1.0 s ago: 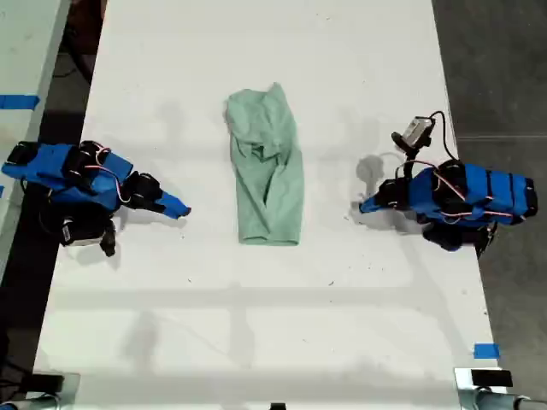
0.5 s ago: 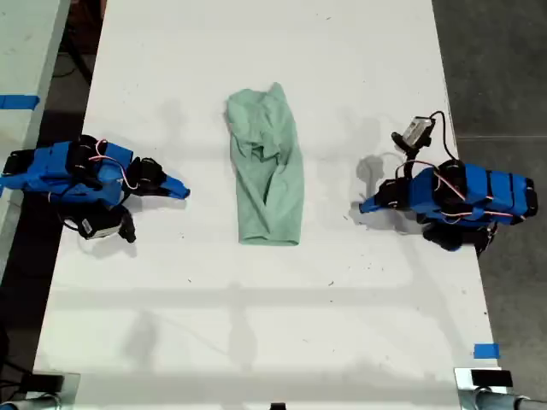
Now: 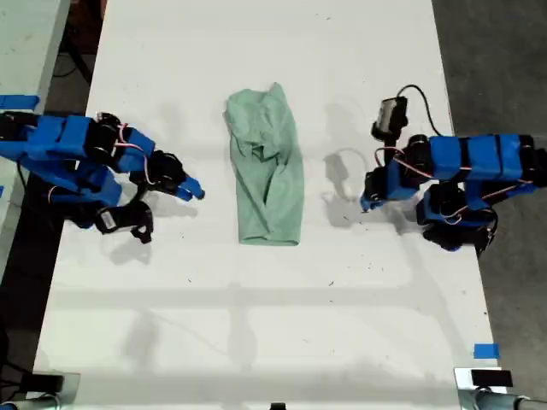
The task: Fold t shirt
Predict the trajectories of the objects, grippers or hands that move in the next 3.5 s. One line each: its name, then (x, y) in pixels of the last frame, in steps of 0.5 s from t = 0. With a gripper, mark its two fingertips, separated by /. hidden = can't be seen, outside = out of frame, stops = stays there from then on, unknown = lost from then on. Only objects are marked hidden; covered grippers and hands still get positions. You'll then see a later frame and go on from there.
green t-shirt: (267, 166) (267, 166) (266, 166) (266, 167) (265, 171) (264, 163) (265, 142) (264, 134)
robot's left gripper: (191, 200)/(196, 199) (230, 216)/(249, 219) (235, 225)/(253, 230) (241, 225)/(241, 225) (245, 226)/(246, 226) (246, 227)/(246, 227) (253, 181)/(254, 181) (238, 112)/(238, 112)
robot's right gripper: (374, 205)/(371, 204) (324, 206)/(302, 209) (313, 219)/(295, 221) (304, 220)/(302, 220) (302, 227)/(283, 231) (293, 229)/(291, 229) (290, 165)/(289, 165) (283, 116)/(281, 116)

